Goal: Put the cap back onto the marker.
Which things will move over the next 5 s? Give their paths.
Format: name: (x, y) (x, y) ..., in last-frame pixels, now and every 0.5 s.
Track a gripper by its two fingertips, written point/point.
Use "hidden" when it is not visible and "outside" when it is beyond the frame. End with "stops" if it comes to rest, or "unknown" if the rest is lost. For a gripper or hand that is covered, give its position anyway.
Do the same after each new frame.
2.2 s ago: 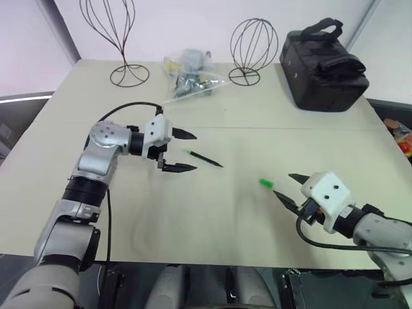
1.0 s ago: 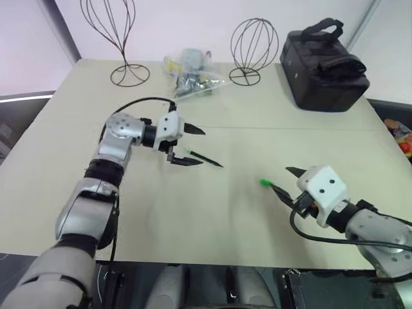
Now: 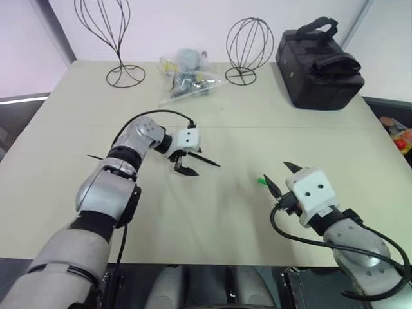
black marker: (204, 158) (204, 158) (201, 161) (198, 164) (196, 171) (194, 176) (193, 176) (193, 176) (194, 176) (197, 175) (203, 173)
left gripper: (202, 152)/(199, 175) (200, 152)/(199, 175) (200, 155)/(199, 172) (199, 159)/(199, 170) (194, 164)/(193, 173) (189, 168)/(187, 178) (187, 168)/(186, 178) (187, 170)/(185, 178) (187, 174)/(186, 177) (191, 172)/(190, 176) (196, 170)/(195, 174)
right gripper: (283, 162)/(263, 174) (287, 162)/(267, 173) (288, 162)/(267, 174) (288, 161)/(267, 173) (286, 163)/(266, 174) (284, 164)/(264, 176) (281, 165)/(261, 177) (281, 164)/(261, 177) (281, 166)/(262, 179) (284, 173)/(266, 186) (283, 176)/(269, 189)

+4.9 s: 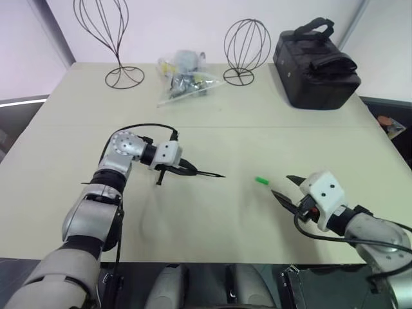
black marker: (204, 173) (197, 173) (190, 175) (188, 174) (193, 172) (198, 170) (208, 171) (216, 170) stops
green marker cap: (263, 182) (263, 182) (263, 182) (263, 181) (264, 180) (264, 180) (261, 178) (258, 176) (251, 175) stops
left gripper: (198, 171)/(196, 174) (190, 171)/(189, 174) (183, 173)/(182, 177) (181, 173)/(180, 177) (187, 171)/(185, 175) (192, 169)/(191, 172) (201, 167)/(200, 171) (209, 166)/(208, 170) (212, 164)/(211, 168) stops
right gripper: (286, 176)/(270, 189) (272, 174)/(263, 189) (269, 173)/(261, 188) (265, 177)/(258, 191) (265, 177)/(260, 187) (265, 177)/(262, 184) (262, 175)/(260, 181) (258, 173)/(257, 179) (252, 172)/(250, 178) stops

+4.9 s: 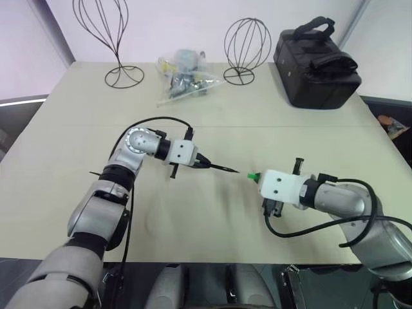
black marker: (218, 167) (220, 168) (222, 168) (223, 168) (223, 168) (225, 168) (225, 166) (224, 165) (224, 164) (225, 163) (227, 162)
green marker cap: (254, 177) (251, 176) (250, 174) (249, 175) (249, 175) (247, 174) (247, 171) (245, 170) (245, 169) stops
left gripper: (211, 164)/(210, 167) (213, 164)/(212, 168) (215, 164)/(214, 168) (215, 164)/(214, 168) (215, 164)/(214, 168) (218, 164)/(217, 168) (218, 163)/(217, 166) (217, 161)/(216, 165) (217, 160)/(216, 164) stops
right gripper: (256, 174)/(254, 180) (253, 173)/(251, 178) (252, 171)/(250, 177) (251, 172)/(250, 178) (251, 172)/(249, 178) (250, 171)/(248, 177) (249, 169)/(247, 174) (247, 168)/(245, 174) (248, 167)/(246, 173) (248, 166)/(246, 172) (248, 164)/(246, 170)

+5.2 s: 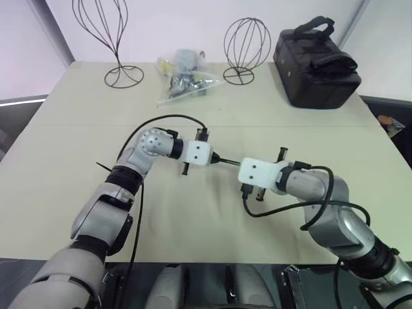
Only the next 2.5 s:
black marker: (228, 162) (229, 161) (230, 161) (223, 161) (209, 154) (189, 154)
green marker cap: (247, 165) (248, 166) (250, 167) (243, 162) (228, 148) (204, 142)
left gripper: (220, 158)/(219, 162) (221, 157)/(220, 161) (223, 158)/(222, 162) (216, 158)/(216, 163) (203, 155)/(204, 160) (182, 158)/(184, 162)
right gripper: (248, 163)/(246, 169) (257, 163)/(253, 175) (270, 163)/(263, 184) (281, 161)/(271, 184) (269, 160)/(255, 181) (251, 162)/(237, 182)

